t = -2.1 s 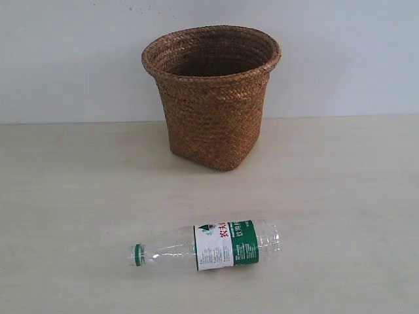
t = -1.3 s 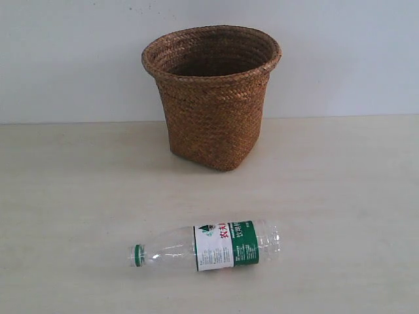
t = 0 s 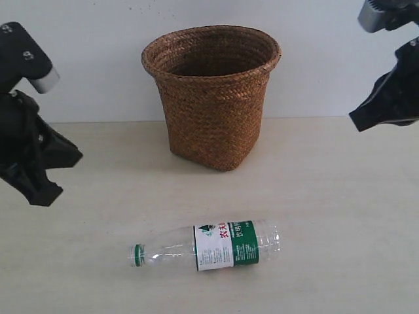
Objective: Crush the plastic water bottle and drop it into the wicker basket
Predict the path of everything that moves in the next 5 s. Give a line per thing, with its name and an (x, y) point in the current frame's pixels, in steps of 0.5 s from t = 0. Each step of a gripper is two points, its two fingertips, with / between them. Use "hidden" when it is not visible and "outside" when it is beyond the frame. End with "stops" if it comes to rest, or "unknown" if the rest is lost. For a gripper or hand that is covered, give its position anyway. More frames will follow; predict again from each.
robot's left gripper: (74, 156)/(75, 159) (118, 218)/(119, 223) (139, 218)/(131, 263) (143, 227)/(137, 270) (163, 231)/(156, 275) (151, 236)/(144, 277) (144, 254)/(138, 275) (143, 252)/(139, 274) (144, 250)/(140, 271) stops
robot's right gripper: (358, 122)/(358, 122) (303, 155)/(303, 155) (265, 185)/(265, 185) (258, 193)/(258, 193) (256, 204)/(256, 204) (256, 204)/(256, 204) (247, 203)/(247, 203) (228, 218)/(228, 218) (226, 224)/(226, 224) (223, 211)/(223, 211) (226, 233)/(226, 233)

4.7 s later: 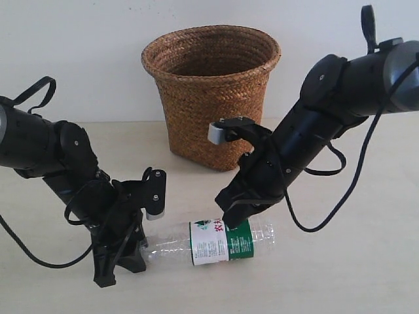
clear plastic water bottle: (204, 243) (203, 243) (201, 243) (200, 241) (201, 240) (199, 240) (197, 241) (201, 240) (204, 239) (205, 237) (209, 217)
robot's left gripper: (143, 250)/(141, 271) (143, 248)/(141, 269) (143, 245)/(142, 266) (144, 245)/(142, 265) (141, 246)/(138, 266) (141, 247)/(139, 268) (140, 247)/(138, 268) (143, 247)/(142, 267) (147, 246)/(147, 266) (147, 248)/(146, 268) (144, 219)/(139, 241)
robot's right gripper: (225, 221)/(225, 221) (226, 240)/(226, 240) (229, 252)/(229, 252) (230, 233)/(230, 233) (197, 212)/(198, 212) (184, 229)/(184, 229) (185, 244)/(185, 244) (191, 247)/(191, 247) (210, 224)/(210, 224) (248, 193)/(248, 193) (334, 203)/(334, 203)

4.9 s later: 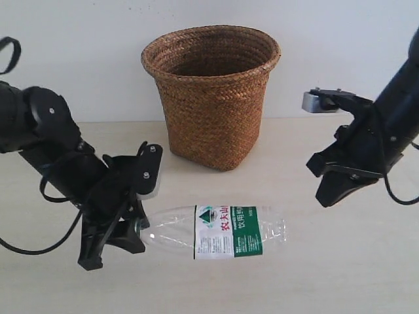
clear plastic water bottle: (210, 232) (206, 160) (202, 89) hidden hidden hidden hidden hidden hidden hidden hidden
robot's left gripper: (145, 229)/(141, 251) (145, 171)/(137, 194) (149, 3)/(173, 61) (150, 44)/(153, 54) (90, 100)/(92, 103) (17, 169)/(19, 171) outside outside outside outside outside
robot's right gripper: (318, 203)/(318, 203) (360, 209)/(360, 209) (357, 211)/(357, 211) (355, 202)/(355, 202) (344, 164)/(344, 164) outside outside outside outside outside outside

